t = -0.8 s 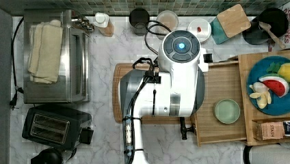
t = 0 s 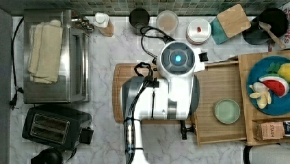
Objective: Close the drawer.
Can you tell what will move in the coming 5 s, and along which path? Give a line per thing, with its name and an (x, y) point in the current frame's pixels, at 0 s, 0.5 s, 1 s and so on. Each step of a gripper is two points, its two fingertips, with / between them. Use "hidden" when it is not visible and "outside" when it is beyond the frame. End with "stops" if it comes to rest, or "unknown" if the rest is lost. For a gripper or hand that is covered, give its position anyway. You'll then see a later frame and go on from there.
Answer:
wooden drawer with black handle: (217, 103) (217, 103) (217, 103) (217, 103) (217, 103) (217, 103) (217, 103) (222, 103) (229, 102) (239, 101) (252, 99)
small green bowl: (227, 111) (227, 111) (227, 111) (227, 111) (227, 111) (227, 111) (227, 111) (232, 111) (238, 110) (245, 109) hidden
gripper: (170, 72)/(166, 70) (160, 81)/(156, 80) (152, 88)/(148, 88) (157, 96)/(153, 96) (165, 100)/(162, 101) (176, 103)/(172, 103) (178, 107)/(174, 108) (180, 107)/(177, 108) (188, 106)/(184, 107) (199, 105)/(195, 106) (213, 100)/(209, 100)

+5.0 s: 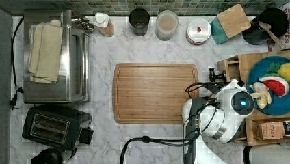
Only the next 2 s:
wooden drawer with black handle: (252, 99) (263, 98) stops
gripper: (213, 100)/(209, 100) (225, 97)/(221, 98) stops

